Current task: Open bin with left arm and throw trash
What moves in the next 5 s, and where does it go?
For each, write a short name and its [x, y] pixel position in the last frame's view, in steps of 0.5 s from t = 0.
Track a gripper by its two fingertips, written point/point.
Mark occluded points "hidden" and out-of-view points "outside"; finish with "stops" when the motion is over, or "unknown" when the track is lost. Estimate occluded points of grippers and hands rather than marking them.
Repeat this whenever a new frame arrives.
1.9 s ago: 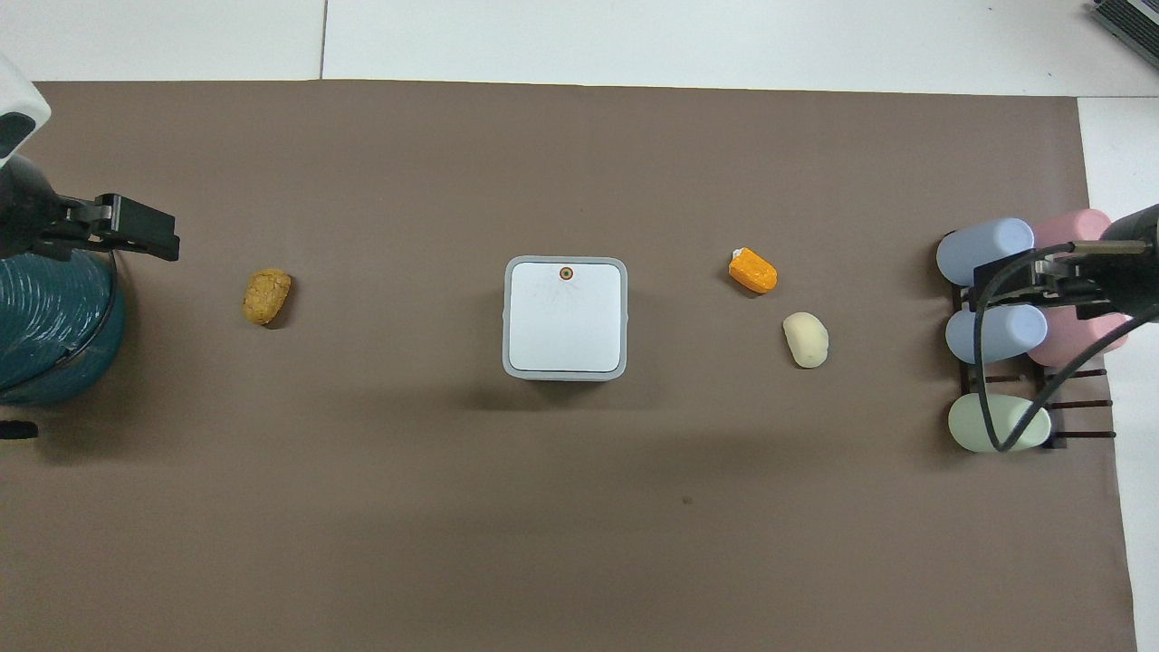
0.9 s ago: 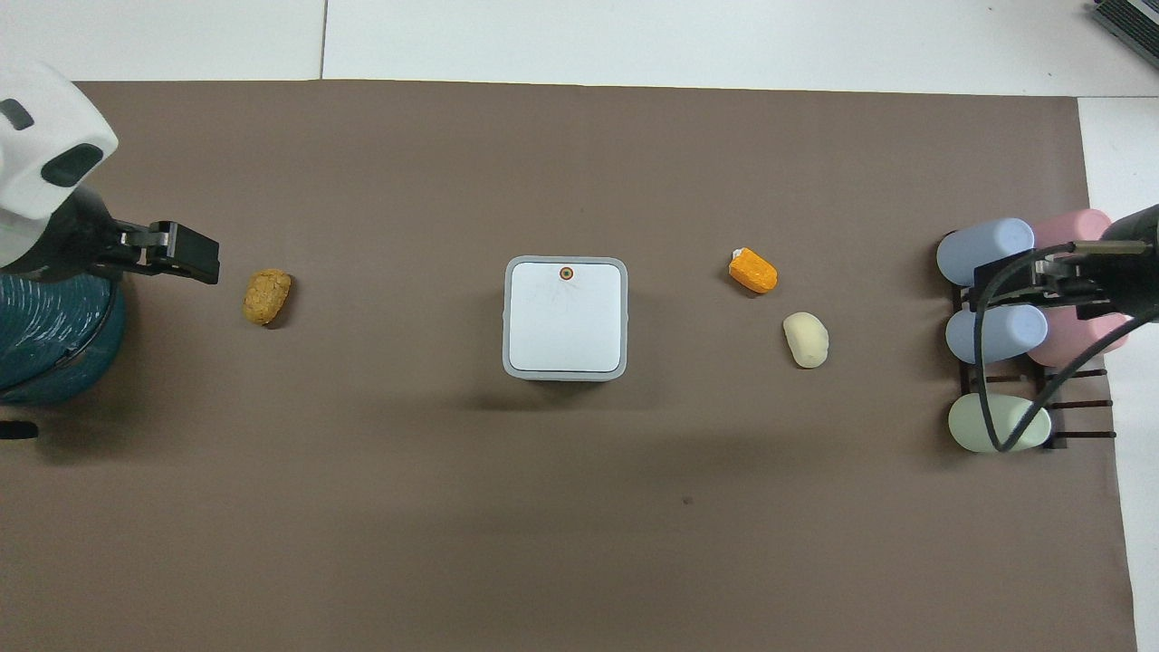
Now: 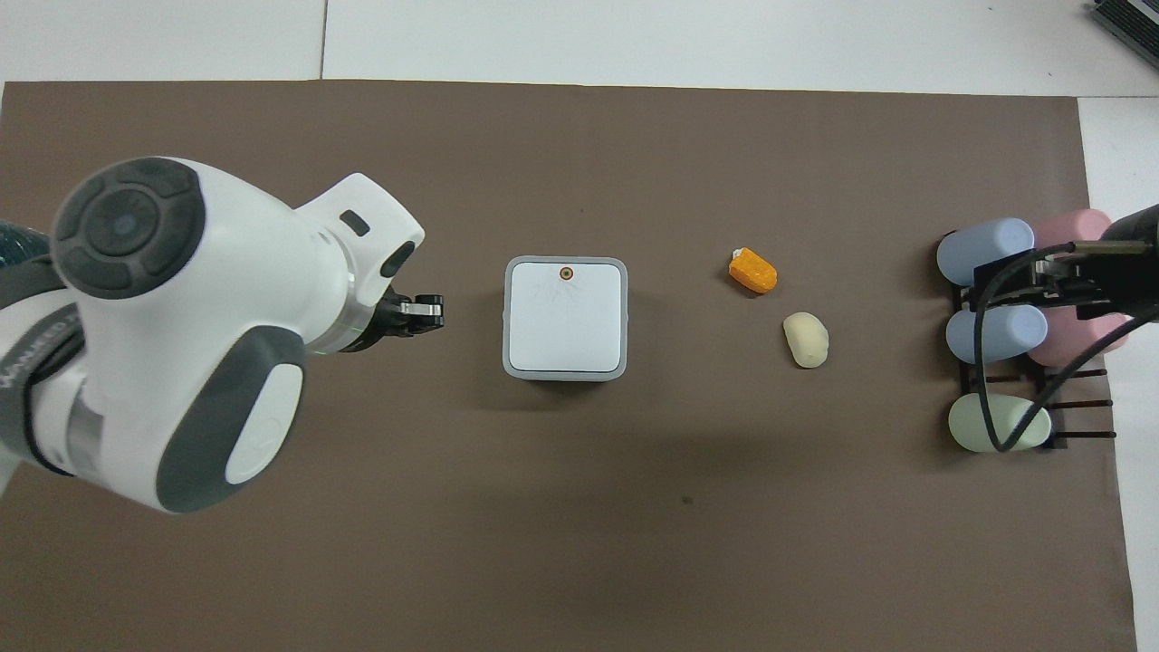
white bin lid: [565, 317] [565, 317] [565, 317] [565, 317] [565, 325] [565, 352] stops
cream dumpling: [806, 339] [806, 339] [806, 339] [806, 339] [806, 339] [806, 339] [806, 339] [803, 328] [758, 294] [682, 280] [587, 295]
robot's left gripper: [408, 323]/[407, 324] [504, 288]/[503, 288] [545, 289]/[544, 289] [568, 303]/[567, 303] [574, 304]/[573, 304] [474, 260]/[472, 261] [353, 223]/[338, 224] [332, 223]/[279, 227] [317, 272]/[248, 270] [305, 282]/[241, 271] [302, 287]/[245, 272]
robot's right gripper: [1078, 306]/[977, 300] [1079, 310]/[977, 304] [1053, 300]/[957, 294] [944, 320]/[863, 320] [884, 319]/[814, 325] [866, 326]/[801, 337] [841, 329]/[799, 339] [820, 327]/[814, 329] [786, 292]/[783, 293] [693, 278]/[690, 278] [600, 298]/[597, 298]

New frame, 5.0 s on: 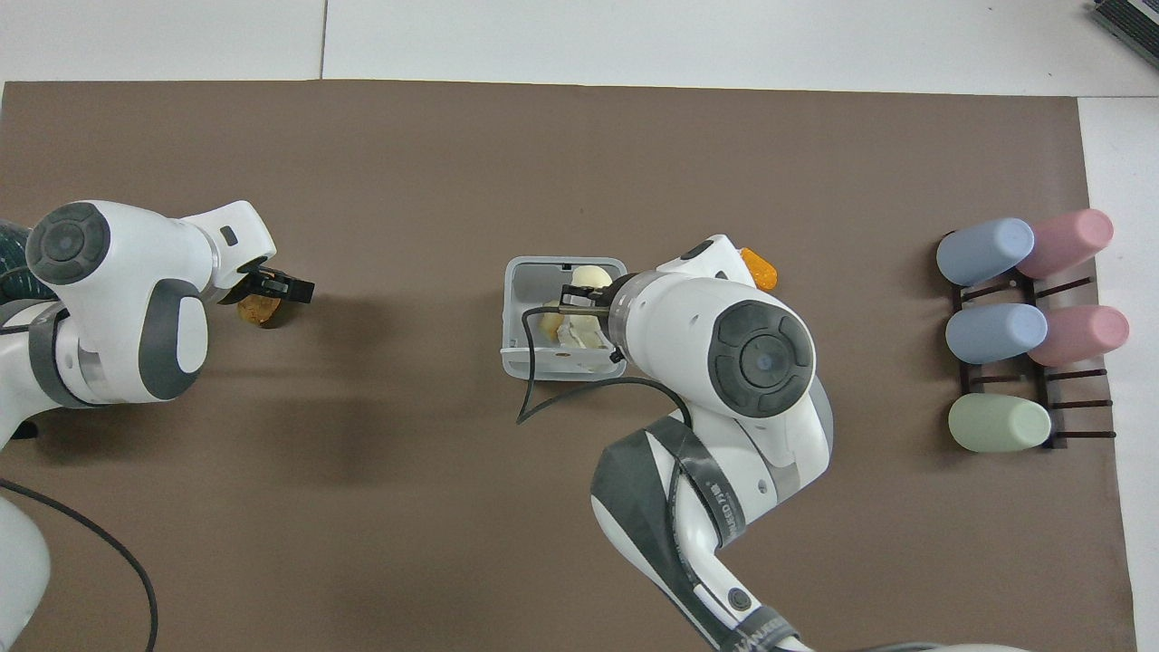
brown nugget: [263, 297] [256, 300] [246, 302] [251, 291] [330, 281] [484, 300] [557, 317] [574, 323] stops
orange food piece: [751, 270] [751, 270] hidden [751, 270] [751, 270] [751, 270] [749, 267] [752, 257] [719, 247] [656, 243] [596, 270]
cream dumpling: [589, 295] [557, 294] [543, 292] [543, 292] [543, 292] [543, 292] hidden [543, 292] stops
robot's left gripper: [303, 287]/[246, 272] [287, 291]/[240, 276] [261, 296]/[217, 280] [257, 284]/[231, 274] [343, 262]/[313, 255] [497, 274]/[464, 276] [575, 298]/[543, 302] [584, 280]/[522, 291] [426, 237]/[361, 254] [165, 233]/[86, 243] [88, 259]/outside
robot's right gripper: [603, 297]/[600, 296] [605, 298]/[569, 292] [691, 244]/[620, 234] [734, 232]/[668, 244] [761, 233]/[709, 271] [773, 240]/[737, 290] [763, 256]/[741, 289] [761, 255]/[746, 277] [740, 243]/[719, 262] [670, 249]/[644, 264] [608, 281]/[579, 293]

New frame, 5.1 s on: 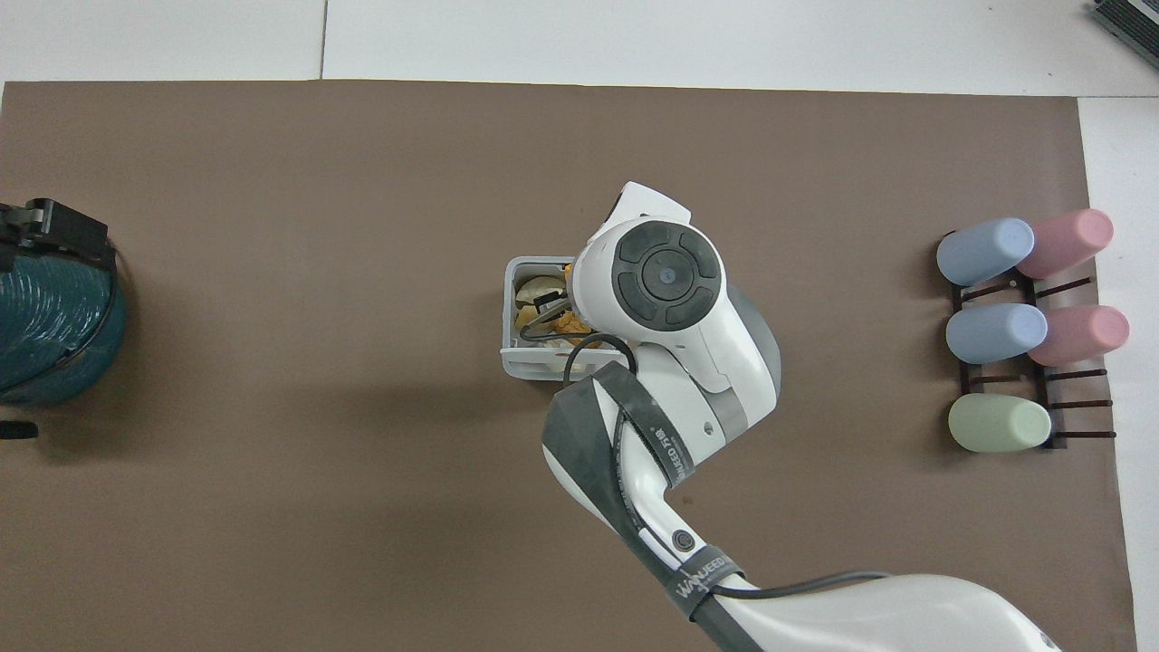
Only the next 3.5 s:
robot's left gripper: [100, 259]/[6, 261] [114, 256]/[12, 256] [112, 258]/[10, 249] [115, 258]/[12, 248] [125, 256]/[21, 249] stops
robot's right gripper: [603, 286]/[574, 297] [606, 293]/[549, 313] [669, 249]/[596, 265] [793, 224]/[714, 228] [951, 244]/[864, 235] [1053, 251]/[960, 232] [1068, 281]/[971, 261] [1048, 299]/[950, 287]

